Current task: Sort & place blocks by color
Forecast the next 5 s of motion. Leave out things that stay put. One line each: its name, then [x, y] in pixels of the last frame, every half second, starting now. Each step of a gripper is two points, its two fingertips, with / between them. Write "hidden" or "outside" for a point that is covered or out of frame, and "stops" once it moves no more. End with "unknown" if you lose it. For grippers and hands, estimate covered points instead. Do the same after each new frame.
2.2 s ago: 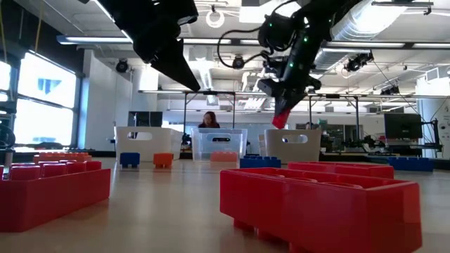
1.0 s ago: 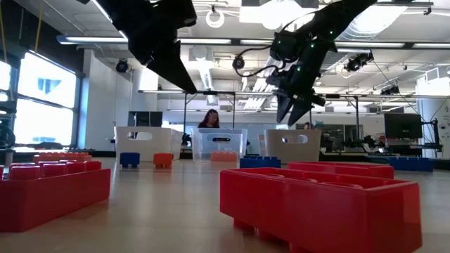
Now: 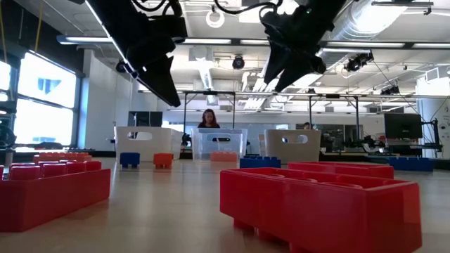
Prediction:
long blue toy block: [260, 163] [260, 163] [260, 163] [260, 163] [261, 163] [260, 154] [250, 133] [234, 112] [218, 91] [209, 79] [209, 80]
robot's left gripper: [176, 105]/[181, 108] [176, 105]/[181, 108] [176, 105]/[181, 108] [176, 105]/[181, 108] [176, 105]/[181, 108] [176, 106]/[182, 108] [183, 114]/[190, 110] [201, 102]/[207, 87] [206, 98]/[214, 81] [212, 92]/[219, 75] [215, 87]/[219, 78]
robot's right gripper: [266, 85]/[276, 91] [258, 95]/[269, 102] [255, 122]/[270, 127] [254, 149]/[269, 151] [260, 170]/[275, 169] [268, 170]/[275, 169] [256, 133]/[261, 133] [246, 120]/[250, 118] [227, 100]/[230, 97] [219, 90]/[222, 86] [220, 90]/[224, 86]

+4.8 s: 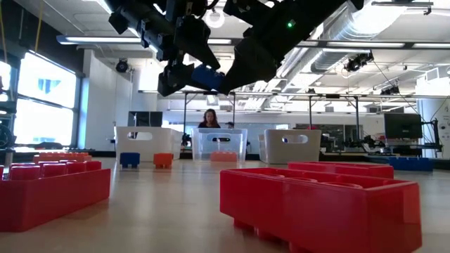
long blue toy block: [209, 78] [210, 82] [195, 108] [172, 99] [153, 106] [148, 120] [148, 124] hidden hidden hidden hidden
robot's left gripper: [214, 90]/[220, 74] [216, 86]/[218, 81] [194, 110]/[196, 108] [166, 96]/[168, 98] [149, 103]/[152, 105] [143, 118]/[145, 120] [143, 123]/[147, 126] [143, 123]/[150, 127] [145, 110]/[152, 112] [150, 92]/[157, 87] [151, 87]/[157, 81]
robot's right gripper: [220, 90]/[223, 86] [221, 91]/[225, 85] [225, 98]/[235, 91] [237, 109]/[248, 107] [250, 121]/[261, 126] [259, 118]/[269, 127] [277, 111]/[285, 126] [275, 75]/[283, 94] [286, 59]/[294, 83] [298, 53]/[308, 84] [291, 7]/[304, 44]

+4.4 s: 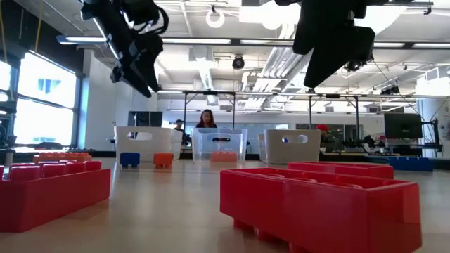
long red toy block: [340, 171] [340, 171] [340, 171] [340, 171] [339, 171] [339, 171] [327, 166] [301, 139] [278, 103] [280, 97] [290, 109]
robot's left gripper: [149, 95]/[156, 91] [150, 87]/[157, 82] [150, 87]/[157, 81] [150, 87]/[158, 81] [150, 87]/[158, 81] [150, 87]/[158, 81] [151, 87]/[157, 81] [152, 86]/[157, 81] [155, 82]/[156, 77] [144, 83]/[145, 78] [132, 83]/[133, 78]
robot's right gripper: [301, 57]/[310, 86] [287, 3]/[299, 42] [305, 51]/[318, 76] [310, 118]/[324, 126] [309, 142]/[324, 147] [319, 191]/[333, 184] [325, 186]/[331, 181] [281, 144]/[290, 142] [268, 106]/[274, 104] [275, 101]/[279, 98] [288, 111]/[293, 109]

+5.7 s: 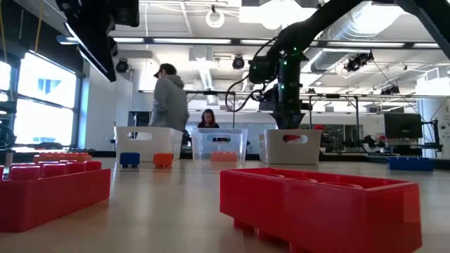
robot's left gripper: [117, 83]/[116, 76] [82, 86]/[77, 77] [42, 77]/[33, 63] [23, 72]/[10, 56] outside outside outside outside outside outside outside

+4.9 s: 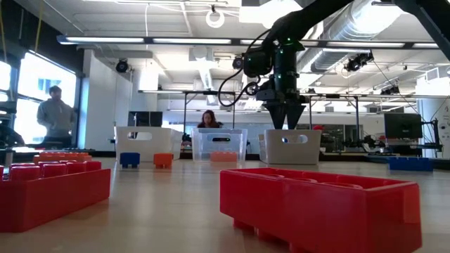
long blue toy block: hidden hidden hidden hidden hidden [90, 65] [105, 64] [126, 69] [137, 86] [145, 106] [150, 117]
robot's left gripper: outside outside outside outside outside [77, 77]/[76, 79] [100, 67]/[102, 68] [120, 72]/[123, 73] [131, 84]/[135, 84] [137, 107]/[142, 107] [143, 123]/[149, 123]
robot's right gripper: [279, 133]/[291, 132] [278, 133]/[290, 132] [278, 133]/[290, 132] [280, 127]/[291, 127] [277, 108]/[287, 111] [272, 99]/[281, 104] [273, 88]/[281, 96] [277, 71]/[285, 86] [294, 41]/[292, 68] [342, 0]/[323, 47] outside/[342, 17]

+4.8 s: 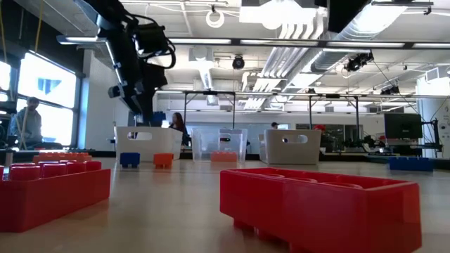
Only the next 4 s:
robot's left gripper: [143, 118]/[148, 118] [141, 124]/[147, 124] [140, 124]/[150, 124] [156, 117]/[165, 113] [168, 111]/[178, 103] [171, 106]/[181, 96] stops
robot's right gripper: outside/[339, 30] outside/[362, 29] outside/[423, 63] outside outside/[440, 104] outside/[443, 82] outside outside outside

